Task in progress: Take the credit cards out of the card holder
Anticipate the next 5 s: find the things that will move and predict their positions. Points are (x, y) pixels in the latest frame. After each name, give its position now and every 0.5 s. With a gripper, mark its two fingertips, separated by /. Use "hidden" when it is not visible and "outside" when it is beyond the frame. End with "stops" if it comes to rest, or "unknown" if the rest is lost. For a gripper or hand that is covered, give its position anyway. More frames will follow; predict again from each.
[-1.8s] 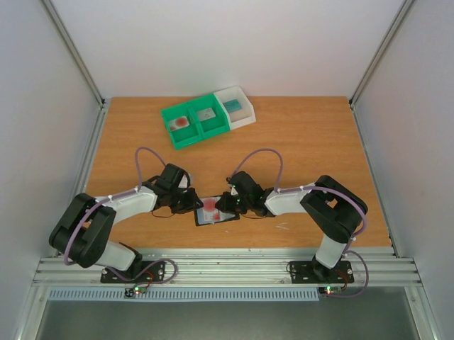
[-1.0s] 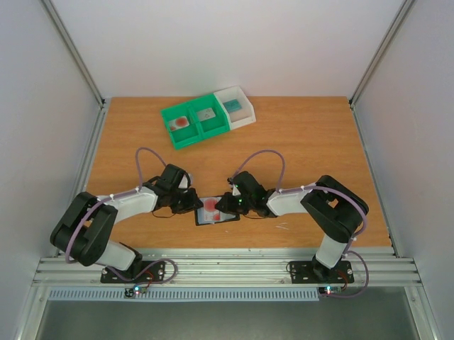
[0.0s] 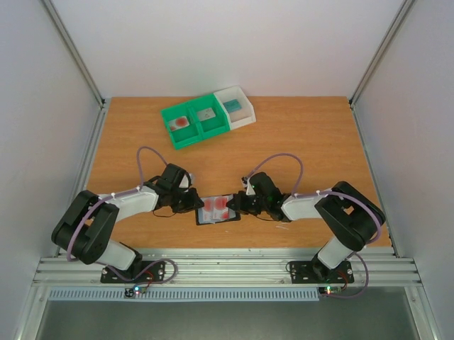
red and white credit card: (221, 208) (227, 206) (232, 204) (231, 199) (226, 191) (220, 183) (223, 189) (226, 195) stops
robot's left gripper: (201, 206)/(203, 205) (201, 206)/(203, 205) (198, 205)/(206, 202) (200, 194)/(211, 189) (213, 187)/(215, 185) (215, 189)/(215, 189) (217, 197)/(217, 197) (221, 200)/(221, 200) stops
robot's right gripper: (228, 204)/(228, 204) (234, 203)/(234, 203) (240, 202)/(240, 202) (235, 189)/(235, 189) (225, 177)/(225, 177) (226, 185)/(230, 186) (234, 187)/(242, 184) (227, 188)/(234, 185) (229, 185)/(237, 183) (230, 185)/(233, 184) (230, 184)/(230, 184)

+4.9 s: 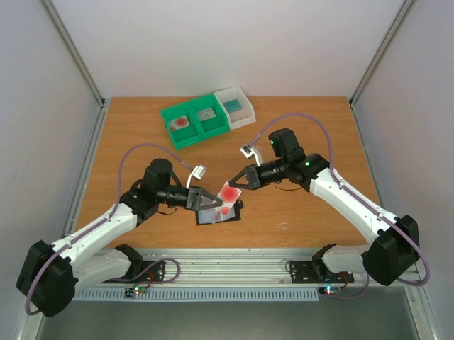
red and white credit card: (227, 198) (219, 181) (214, 171) (212, 168) (209, 164) (194, 147) (179, 131) (177, 123) stops
robot's left gripper: (220, 203)/(221, 203) (210, 192)/(217, 191) (207, 184)/(210, 181) (210, 179)/(210, 179) (209, 179)/(209, 179) (190, 162)/(190, 162) (180, 141)/(180, 141) (179, 125)/(179, 125) stops
robot's right gripper: (231, 184)/(231, 184) (227, 173)/(227, 173) (223, 157)/(223, 157) (226, 156)/(226, 156) (227, 159)/(232, 165) (239, 177)/(251, 180) (246, 189)/(260, 190) (244, 183)/(258, 184) (245, 181)/(259, 182) stops

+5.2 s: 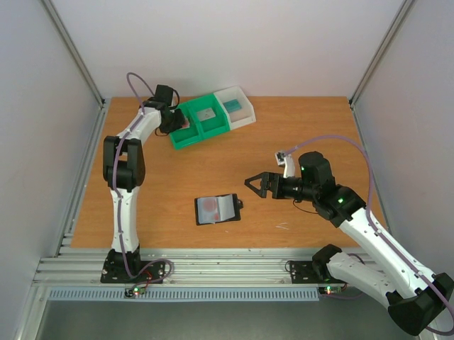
robot's left gripper: (178, 127)/(179, 126) (177, 127)/(180, 126) (173, 119)/(184, 114) (164, 140)/(185, 130) (170, 176)/(189, 167) (177, 192)/(194, 184) (180, 197)/(197, 189) (183, 198)/(199, 190) (189, 199)/(203, 189) (198, 196)/(209, 184) (202, 197)/(213, 185)
robot's right gripper: (246, 182)/(263, 183) (247, 183)/(263, 183) (247, 186)/(266, 189) (243, 191)/(261, 195) (225, 210)/(234, 210) (216, 204)/(222, 204) (215, 208)/(221, 207) stops

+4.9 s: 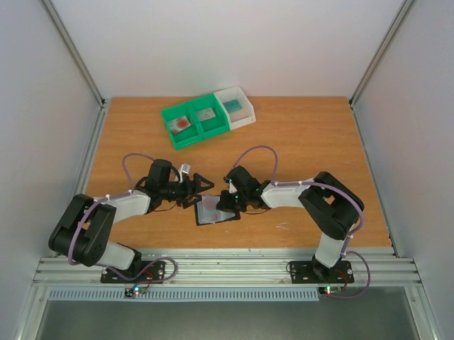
robot's left gripper: (202, 197)/(213, 185) (202, 192)/(213, 181) (201, 198)/(214, 187) (202, 198)/(214, 188) (208, 202)/(220, 193) (212, 203)/(225, 192) (216, 203)/(228, 193) (222, 203)/(234, 193) (221, 200)/(234, 193) (212, 201)/(222, 197) (204, 204)/(211, 201)
robot's right gripper: (218, 207)/(218, 207) (217, 207)/(218, 207) (217, 207)/(218, 207) (217, 207)/(218, 207) (217, 207)/(218, 207) (217, 206)/(220, 206) (221, 204)/(225, 205) (232, 203)/(237, 204) (234, 200)/(240, 201) (226, 202)/(231, 203) (219, 206)/(224, 206)

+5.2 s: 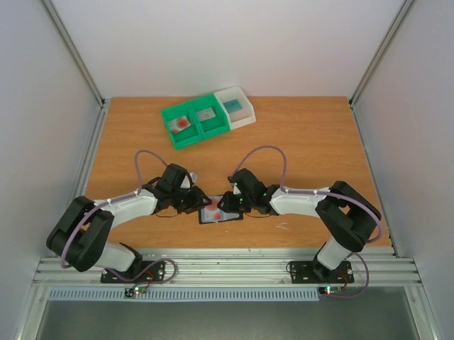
red and white credit card: (213, 209) (213, 209) (212, 208) (212, 208) (213, 208) (213, 208) (212, 208) (213, 208) (215, 207) (218, 206) (223, 204)
robot's left gripper: (204, 205)/(211, 202) (203, 206)/(207, 204) (203, 206)/(203, 206) (200, 208)/(200, 208) (198, 208)/(203, 206) (200, 208)/(206, 206) (201, 203)/(206, 202) (204, 206)/(205, 206) (204, 205)/(204, 205) (204, 205)/(204, 205) (202, 205)/(208, 203)
robot's right gripper: (218, 206)/(223, 206) (217, 207)/(221, 207) (218, 206)/(221, 206) (217, 205)/(220, 206) (218, 206)/(220, 206) (219, 206)/(220, 206) (218, 205)/(220, 206) (218, 205)/(220, 206) (220, 204)/(220, 204) (224, 202)/(224, 202) (229, 201)/(229, 201)

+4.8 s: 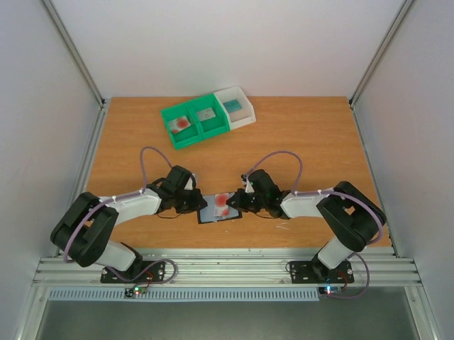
red and white credit card: (221, 205) (226, 204) (223, 196) (220, 191) (221, 195) (221, 204) (221, 209) (223, 213) (222, 210) (219, 204) (216, 191)
robot's left gripper: (203, 205)/(206, 204) (197, 202)/(210, 198) (203, 198)/(215, 191) (213, 193)/(215, 192) (216, 194)/(216, 194) (216, 203)/(216, 203) (218, 209)/(218, 209) (219, 211)/(219, 211) (218, 211)/(219, 211) (206, 196)/(216, 197) (200, 190)/(211, 184)
robot's right gripper: (228, 202)/(228, 202) (232, 201)/(232, 201) (229, 194)/(229, 194) (225, 189)/(225, 189) (230, 188)/(233, 189) (232, 195)/(236, 193) (230, 201)/(235, 199) (228, 201)/(232, 200) (228, 200)/(228, 200) (226, 194)/(226, 194) (224, 173)/(224, 173)

